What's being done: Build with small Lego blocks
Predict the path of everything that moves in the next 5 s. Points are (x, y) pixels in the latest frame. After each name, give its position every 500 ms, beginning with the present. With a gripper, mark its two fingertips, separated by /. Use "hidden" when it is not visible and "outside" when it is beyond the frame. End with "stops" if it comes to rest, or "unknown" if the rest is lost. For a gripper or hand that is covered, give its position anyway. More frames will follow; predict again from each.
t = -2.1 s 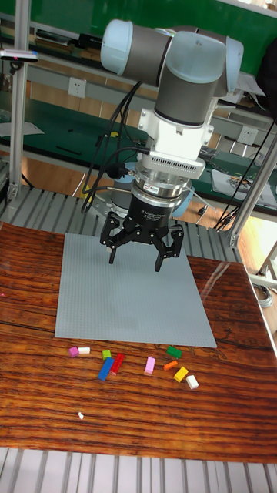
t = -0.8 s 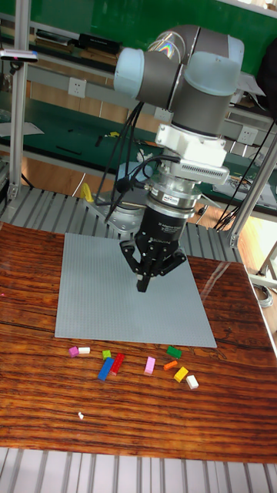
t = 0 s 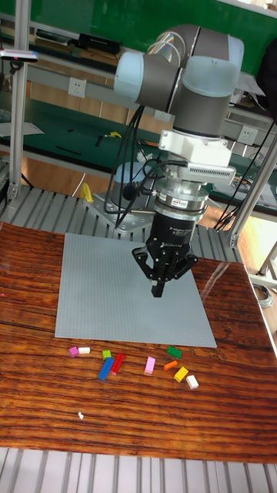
black two-finger gripper: (155, 296)/(159, 297) (159, 297)/(163, 297) (151, 292)/(155, 292) (145, 290)/(148, 291) (146, 287)/(150, 288) (154, 292)/(157, 292) (176, 331)/(179, 331) (183, 340)/(186, 339) (185, 344)/(188, 343) (185, 352)/(191, 349) (180, 357)/(192, 352)

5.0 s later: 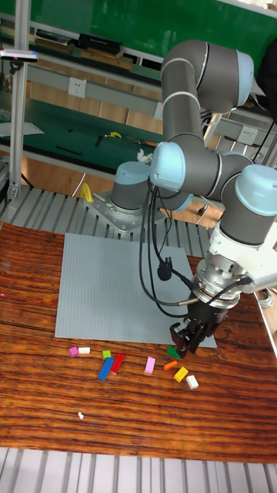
black two-finger gripper: (180, 357)/(192, 352) (178, 356)/(189, 349) (175, 356)/(186, 348) (171, 353)/(181, 345) (172, 354)/(181, 345) (173, 356)/(181, 347) (171, 357)/(180, 348) (170, 358)/(179, 348) (170, 357)/(178, 349) stops

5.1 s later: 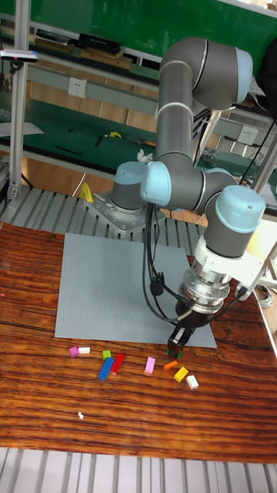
dark green Lego brick: (174, 352) (176, 349) (177, 347) (177, 343) (169, 338) (165, 335) (161, 332) (155, 327) (150, 322) (147, 324) (146, 328)
black two-finger gripper: (172, 356)/(177, 350) (173, 353)/(178, 348) (174, 351)/(179, 345) (174, 347)/(180, 342) (165, 341)/(173, 338) (160, 338)/(170, 336) (155, 334)/(166, 333) (150, 329)/(160, 329) (144, 324)/(154, 324) (142, 326)/(152, 327) (141, 331)/(151, 331)

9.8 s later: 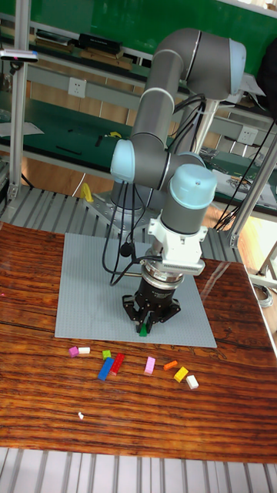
black two-finger gripper: (138, 332)/(148, 333) (138, 328)/(150, 328) (138, 323)/(153, 324) (138, 318)/(155, 319) (143, 323)/(152, 324) (147, 328)/(150, 329) (145, 330)/(148, 331) (143, 331)/(146, 332) (144, 329)/(147, 330) (144, 326)/(147, 327) (152, 326)/(155, 327)

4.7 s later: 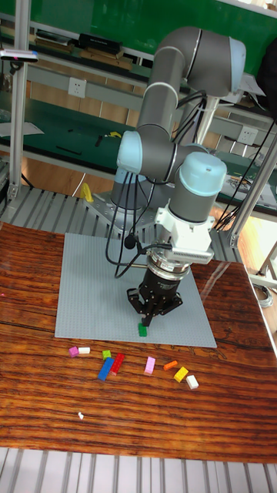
black two-finger gripper: (144, 325)/(147, 326) (158, 327)/(161, 327) (168, 329)/(171, 330) (167, 334)/(170, 335) (165, 340)/(168, 341) (160, 344)/(167, 346) (152, 348)/(167, 351) (145, 351)/(168, 355) (143, 354)/(165, 359) (141, 358)/(162, 363) (140, 360)/(160, 366)

